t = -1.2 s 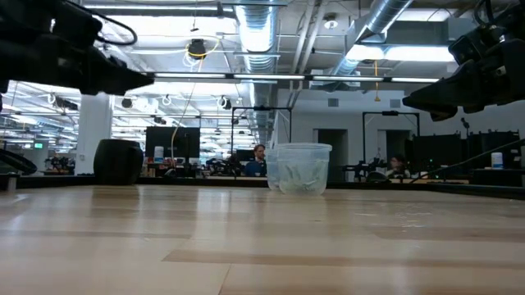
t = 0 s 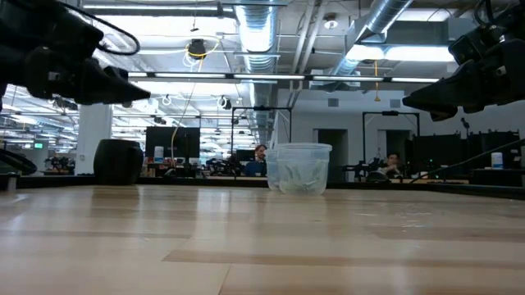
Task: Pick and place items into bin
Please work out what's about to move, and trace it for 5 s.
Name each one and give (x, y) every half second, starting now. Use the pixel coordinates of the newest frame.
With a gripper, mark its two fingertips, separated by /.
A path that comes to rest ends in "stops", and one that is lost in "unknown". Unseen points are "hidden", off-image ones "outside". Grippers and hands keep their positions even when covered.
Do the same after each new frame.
robot's left gripper: (148, 94)/(144, 94) (139, 121)/(133, 121) (147, 99)/(142, 100) (150, 83)/(146, 81) (121, 21)/(113, 15) (118, 46)/(109, 40) (121, 53)/(112, 47) stops

